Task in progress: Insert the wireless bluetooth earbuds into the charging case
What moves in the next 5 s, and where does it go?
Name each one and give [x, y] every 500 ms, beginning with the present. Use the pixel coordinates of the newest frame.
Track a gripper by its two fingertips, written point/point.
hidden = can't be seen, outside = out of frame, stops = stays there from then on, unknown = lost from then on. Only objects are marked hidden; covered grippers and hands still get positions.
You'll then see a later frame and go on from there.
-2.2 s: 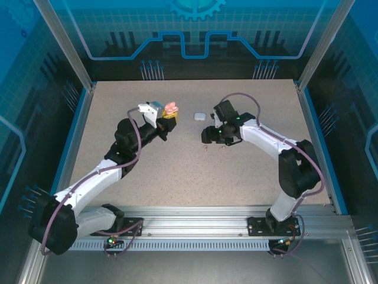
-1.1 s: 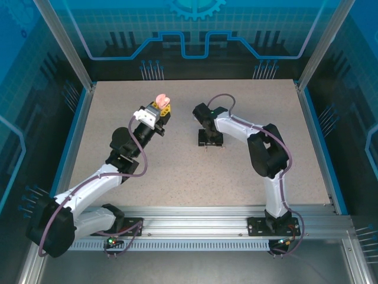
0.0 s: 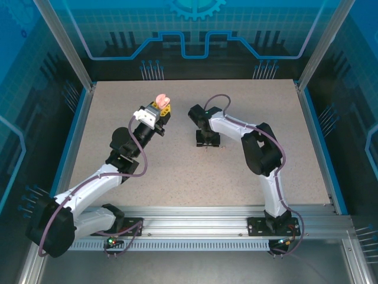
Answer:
pink round charging case: [162, 101] [162, 101] [163, 101] [163, 102] [165, 103] [167, 103] [170, 104] [172, 107] stops
robot's left gripper: [164, 102]/[168, 104] [164, 102]/[168, 104] [164, 102]/[168, 105] [165, 102]/[169, 105] [167, 103]/[171, 106] [170, 104]/[174, 108] [172, 105]/[176, 109] [175, 108]/[179, 112] stops
robot's right gripper: [203, 146]/[212, 146] [202, 147]/[210, 147] [202, 147]/[208, 147] [204, 147]/[206, 147] [205, 137]/[208, 137] [210, 104]/[213, 104] [193, 95]/[195, 94] [175, 99]/[177, 98] [170, 104]/[172, 102] [171, 107]/[173, 106] [173, 109]/[175, 107]

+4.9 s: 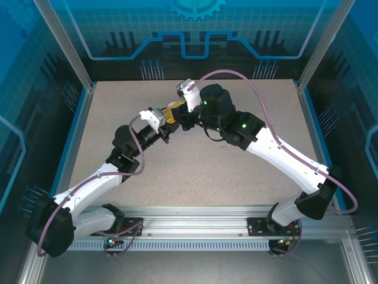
robot's right gripper: [172, 109]/[174, 107] [175, 106]/[177, 105] [174, 108]/[176, 107] [173, 112]/[178, 108] [190, 96]/[203, 90] [219, 116]/[233, 120] [220, 138]/[231, 146] [217, 144]/[227, 151] [216, 143]/[225, 149] [214, 139]/[222, 144] [214, 141]/[223, 144]

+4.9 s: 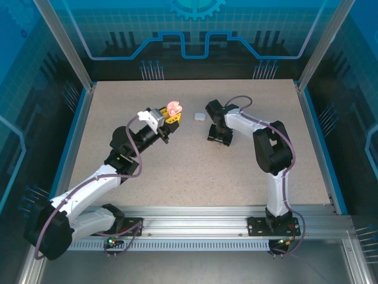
pink round charging case: [174, 108] [174, 108] [174, 108] [174, 108] [174, 108] [177, 107] [181, 106] stops
small pink earbud: [172, 110] [172, 110] [172, 110] [172, 110] [172, 110] [175, 109] [178, 109] stops
small pink earbud: [219, 145] [219, 146] [219, 147] [219, 148] hidden hidden [187, 102] [185, 103] [183, 105] [184, 107] [185, 108]
robot's left gripper: [176, 109]/[180, 113] [176, 109]/[180, 113] [176, 109]/[180, 113] [176, 109]/[180, 113] [177, 110]/[180, 113] [179, 108]/[182, 112] [183, 108]/[187, 112] stops
robot's right gripper: [214, 141]/[223, 144] [215, 143]/[223, 145] [217, 145]/[221, 146] [218, 143]/[219, 144] [215, 111]/[216, 111] [213, 87]/[214, 87] [189, 95]/[190, 94] [189, 97]/[189, 96] [186, 100]/[187, 99] [187, 102]/[187, 101] [188, 103]/[189, 103]

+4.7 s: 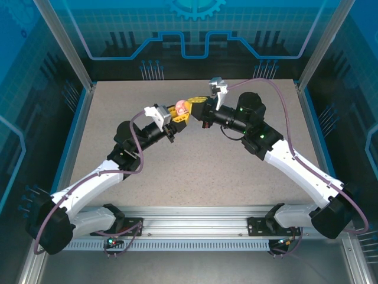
pink round charging case: [182, 107] [183, 107] [183, 108] [184, 108] [185, 109] [192, 115] [198, 121] [199, 122] [198, 128] [198, 137] [204, 135]
small pink earbud: [180, 109] [180, 110] [181, 110] [181, 111] [182, 111] [190, 116] hidden hidden hidden hidden hidden
small pink earbud: [185, 108] [185, 109] [186, 109] [187, 110] [188, 110] [195, 117] hidden hidden hidden hidden hidden
robot's left gripper: [185, 109]/[189, 113] [186, 109]/[189, 113] [186, 109]/[189, 113] [186, 109]/[189, 113] [186, 109]/[189, 113] [195, 119]/[198, 123] [200, 123]/[202, 126] [200, 121]/[203, 125] [197, 131]/[200, 134] [197, 141]/[200, 142] [204, 138]/[207, 139]
robot's right gripper: [188, 103]/[189, 102] [188, 105]/[188, 104] [187, 107]/[191, 103] [199, 99]/[210, 92] [204, 90]/[220, 90] [197, 95]/[212, 96] [190, 111]/[204, 109] [218, 108]/[234, 111] [231, 138]/[247, 142] [232, 142]/[247, 146] [233, 141]/[248, 145]

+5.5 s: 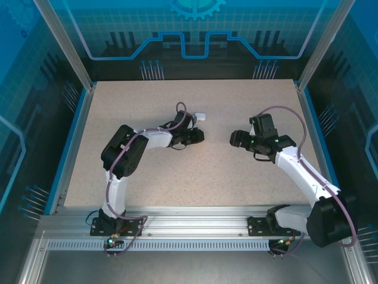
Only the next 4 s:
robot's left gripper: [199, 139]/[202, 138] [194, 137]/[204, 134] [163, 125]/[181, 121] [144, 124]/[164, 128] [125, 137]/[146, 139] [127, 135]/[147, 137] [123, 130]/[142, 130] [124, 131]/[143, 131] unknown
robot's right gripper: [234, 139]/[249, 143] [235, 135]/[250, 140] [241, 129]/[261, 135] [249, 129]/[271, 134] [256, 132]/[277, 135] [256, 135]/[277, 137] [248, 134]/[269, 133] [247, 134]/[267, 133] unknown

